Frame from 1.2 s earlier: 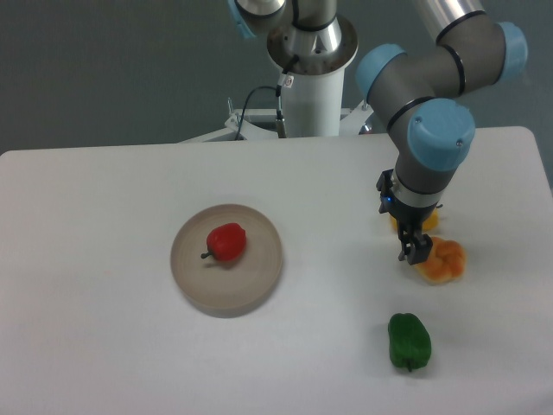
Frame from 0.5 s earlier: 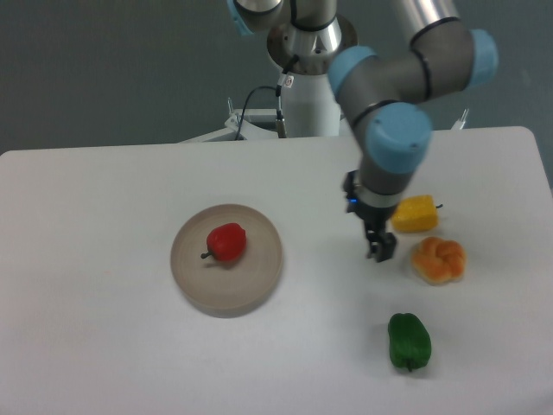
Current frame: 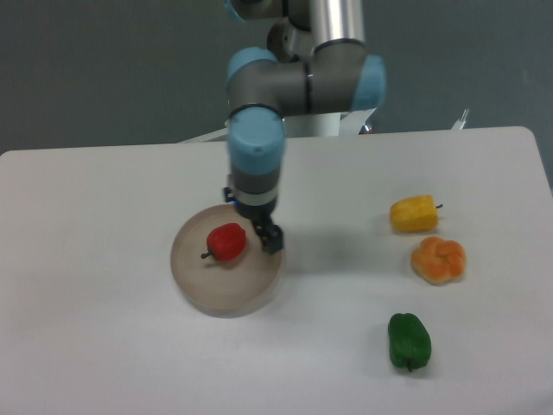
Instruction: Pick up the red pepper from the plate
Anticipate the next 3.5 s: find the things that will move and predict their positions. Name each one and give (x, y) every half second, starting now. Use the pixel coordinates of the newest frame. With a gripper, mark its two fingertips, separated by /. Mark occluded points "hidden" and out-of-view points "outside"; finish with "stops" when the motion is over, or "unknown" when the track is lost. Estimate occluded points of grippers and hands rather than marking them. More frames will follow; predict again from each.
red pepper: (226, 242) (226, 242) (226, 242) (243, 244) (278, 248) (349, 252) (379, 249) (385, 245)
robot gripper: (249, 219)/(272, 252) (218, 231)/(244, 262) (214, 235)/(241, 268) (233, 234)/(259, 266) (270, 235)/(297, 265) (345, 238)/(373, 271) (375, 236)/(406, 271) (382, 232)/(412, 268)

